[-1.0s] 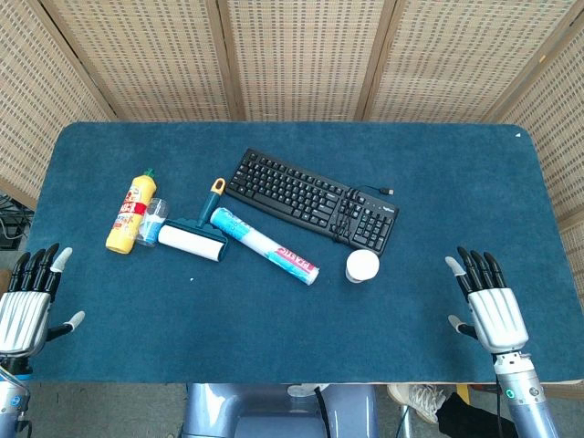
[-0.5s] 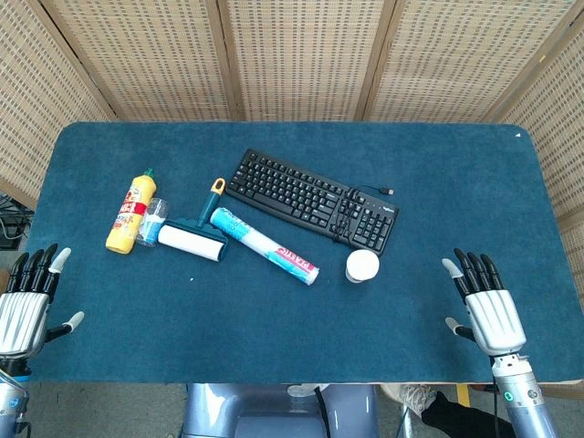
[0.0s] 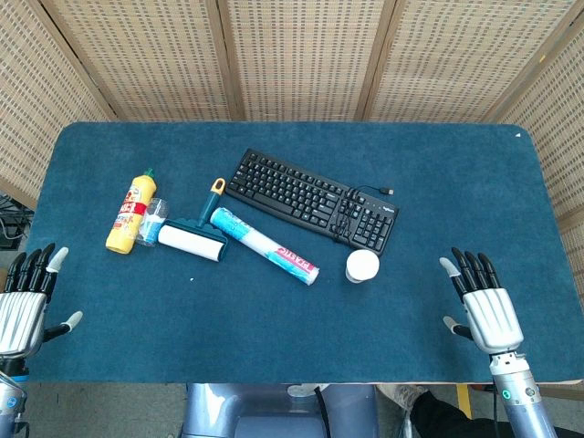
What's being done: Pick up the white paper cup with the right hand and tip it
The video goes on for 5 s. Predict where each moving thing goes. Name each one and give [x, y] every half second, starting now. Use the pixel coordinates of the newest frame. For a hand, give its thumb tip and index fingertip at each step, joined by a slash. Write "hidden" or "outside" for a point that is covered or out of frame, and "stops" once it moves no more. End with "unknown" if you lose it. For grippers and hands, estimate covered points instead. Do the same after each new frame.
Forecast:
white paper cup: [362, 266] [362, 266] [362, 266] [362, 266] [362, 267] [358, 267] [352, 269] [357, 271] [370, 270] [380, 272] [379, 274]
left robot hand: [80, 313]/[67, 248] [81, 313]/[68, 248] [84, 315]/[72, 250] [85, 315]/[73, 250] [86, 314]/[75, 249] [87, 315]/[77, 250] stops
right robot hand: [445, 318]/[441, 259] [410, 297]/[400, 247] [376, 292]/[362, 243] [360, 290]/[348, 243] [361, 286]/[350, 242] [361, 282]/[353, 241] [355, 281]/[352, 245] [361, 282]/[362, 250] [374, 280]/[375, 248] [380, 281]/[377, 244] [369, 286]/[363, 248]

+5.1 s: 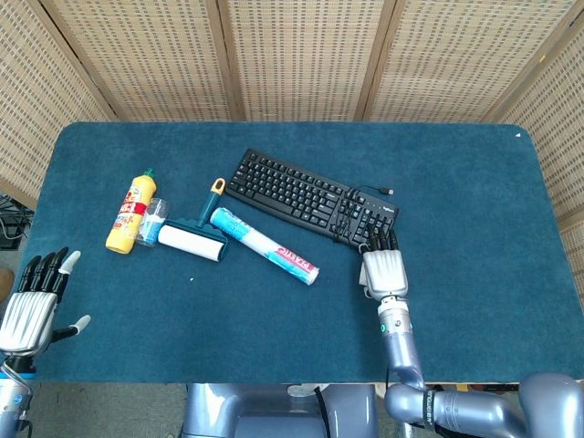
white paper cup: [379, 275] [381, 275] [379, 275] [378, 275] [378, 273] [362, 261] [362, 260] [364, 270] [371, 273] [378, 277] [380, 278]
left robot hand: [89, 317]/[78, 252] [90, 318]/[81, 253] [91, 318]/[83, 254] [93, 319]/[84, 255] [93, 319]/[84, 255] [94, 320]/[87, 255] [97, 321]/[91, 257] [97, 321]/[90, 257] [96, 321]/[89, 257] [93, 319]/[84, 255] [89, 317]/[79, 252]
right robot hand: [366, 287]/[360, 249] [372, 288]/[369, 249] [369, 288]/[365, 250] [367, 287]/[363, 249] [368, 286]/[365, 248] [350, 272]/[358, 243] [350, 267]/[361, 239] [353, 278]/[362, 250] [366, 283]/[377, 246] [390, 291]/[401, 239] [411, 298]/[419, 242]

